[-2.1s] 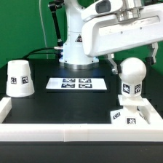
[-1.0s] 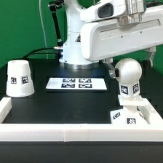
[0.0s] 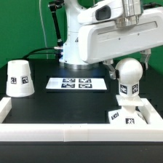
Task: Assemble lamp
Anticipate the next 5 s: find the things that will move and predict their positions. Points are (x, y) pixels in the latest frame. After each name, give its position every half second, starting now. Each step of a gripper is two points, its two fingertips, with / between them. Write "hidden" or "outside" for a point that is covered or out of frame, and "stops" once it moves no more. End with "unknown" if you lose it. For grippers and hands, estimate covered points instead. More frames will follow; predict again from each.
white lamp bulb: (129, 78) (130, 78) (131, 78) (134, 77) (132, 78) stops
white lamp base: (129, 114) (132, 114) (133, 115) (133, 115) (133, 116) (133, 116) (133, 116) (133, 116) (133, 116) (133, 116) (132, 114)
gripper: (117, 77)/(139, 71) (117, 77)/(142, 71) (118, 75)/(143, 73) (123, 73)/(144, 74) (121, 74)/(145, 75) (114, 78)/(146, 74) (114, 79)/(145, 73) (117, 81)/(143, 73) (122, 81)/(142, 73) (123, 80)/(139, 74) (121, 78)/(145, 73)

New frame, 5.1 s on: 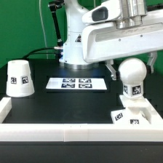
gripper: (119, 78)/(145, 74) (117, 78)/(144, 75) (119, 77)/(143, 76) (125, 75)/(143, 78) (124, 76)/(148, 78) (118, 80)/(150, 76) (118, 81)/(149, 74) (120, 82)/(144, 74) (128, 82)/(143, 73) (131, 82)/(136, 73) (131, 81)/(137, 73)

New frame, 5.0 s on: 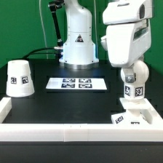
gripper: (131, 81)/(137, 73) (127, 80)/(142, 74) (123, 80)/(145, 74) (119, 79)/(146, 76) (121, 77)/(146, 78) (125, 76)/(147, 79) (120, 79)/(152, 76) (120, 81)/(150, 75) (125, 81)/(147, 74) (132, 81)/(141, 74) (134, 83)/(135, 76)

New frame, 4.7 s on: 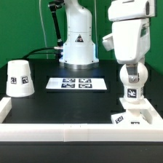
gripper: (134, 81)/(139, 74) (132, 85)/(134, 77) (129, 85)/(133, 78) (124, 84)/(142, 78) (120, 82)/(144, 79) (119, 81)/(146, 80) (124, 81)/(147, 83) (127, 81)/(145, 84) (123, 78)/(153, 78) (122, 80)/(154, 76) (123, 81)/(151, 76)

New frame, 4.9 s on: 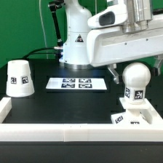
gripper: (121, 82)/(152, 76) (130, 82)/(147, 76) (133, 83)/(141, 77) (139, 85)/(131, 79) (137, 85)/(130, 80) (130, 86)/(129, 80) (128, 85)/(140, 81) (123, 84)/(143, 81) (120, 83)/(146, 82) (119, 83)/(146, 84) (126, 81)/(148, 84)

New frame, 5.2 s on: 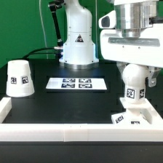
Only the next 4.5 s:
gripper: (128, 80)/(147, 85) (127, 80)/(150, 85) (126, 81)/(157, 82) (124, 83)/(156, 81) (126, 84)/(150, 79) (129, 85)/(144, 79) (137, 86)/(135, 80) (138, 87)/(131, 80) (137, 86)/(131, 81) (130, 86)/(138, 82)

